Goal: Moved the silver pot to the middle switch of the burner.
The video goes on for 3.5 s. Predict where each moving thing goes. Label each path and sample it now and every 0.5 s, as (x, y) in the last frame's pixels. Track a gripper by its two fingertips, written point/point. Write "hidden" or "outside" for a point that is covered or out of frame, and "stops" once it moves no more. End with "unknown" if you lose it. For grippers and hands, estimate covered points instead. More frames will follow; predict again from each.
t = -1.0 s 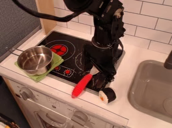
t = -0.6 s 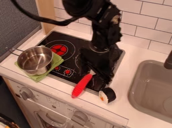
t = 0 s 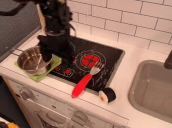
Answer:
silver pot with wire handle: (35, 60) (35, 61) (37, 61) (42, 60) (80, 41) (102, 44) (105, 49) (105, 51)
black robot gripper: (46, 61)/(66, 68) (41, 67)/(59, 77) (42, 69)/(57, 77) (51, 68)/(56, 72) (88, 51)/(91, 54) (109, 52)/(112, 56) (112, 58)/(116, 62) (108, 55)/(118, 62)

